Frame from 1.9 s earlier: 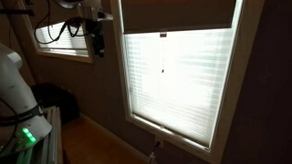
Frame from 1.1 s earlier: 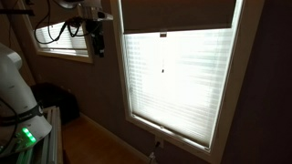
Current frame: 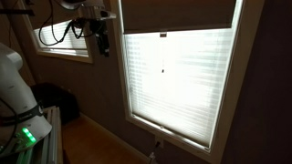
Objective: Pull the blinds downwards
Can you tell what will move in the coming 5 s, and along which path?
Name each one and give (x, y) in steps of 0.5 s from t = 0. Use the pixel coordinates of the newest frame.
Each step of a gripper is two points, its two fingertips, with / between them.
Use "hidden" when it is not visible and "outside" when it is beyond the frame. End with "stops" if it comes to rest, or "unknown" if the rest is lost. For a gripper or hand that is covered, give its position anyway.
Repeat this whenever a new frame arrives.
gripper: (108, 57)/(103, 55) (123, 59)/(115, 59) (141, 64)/(130, 63) (154, 69)/(141, 67) (161, 72)/(148, 70) (162, 72)/(149, 69) (164, 73)/(151, 71) (168, 74)/(155, 72) (167, 74)/(160, 73) (166, 73)/(164, 72) (167, 75)/(165, 75)

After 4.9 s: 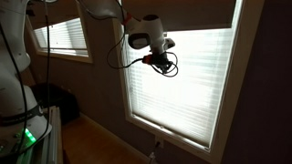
grey roller blind: (177, 15) (176, 18) (175, 26) (174, 34) (174, 44) (175, 45) (175, 47) (175, 48) (175, 51) (175, 54) (175, 54)
gripper: (166, 74)/(164, 73) (165, 79)/(163, 79) (161, 91)/(159, 91) (161, 106)/(159, 106) (161, 124)/(160, 123) (163, 126)/(161, 125) (163, 125)/(161, 125) (161, 126)/(159, 126) (162, 134)/(160, 133) (162, 141)/(160, 140) (163, 143)/(161, 142)

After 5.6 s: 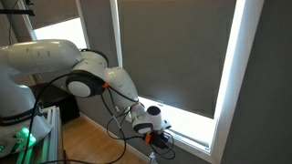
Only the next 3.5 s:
gripper: (163, 144)/(157, 141) (162, 144)/(153, 140) (160, 136)/(149, 132) (152, 120)/(142, 116) (142, 106)/(132, 103) (139, 86)/(129, 84) (139, 59)/(131, 58) (127, 55)/(123, 54)

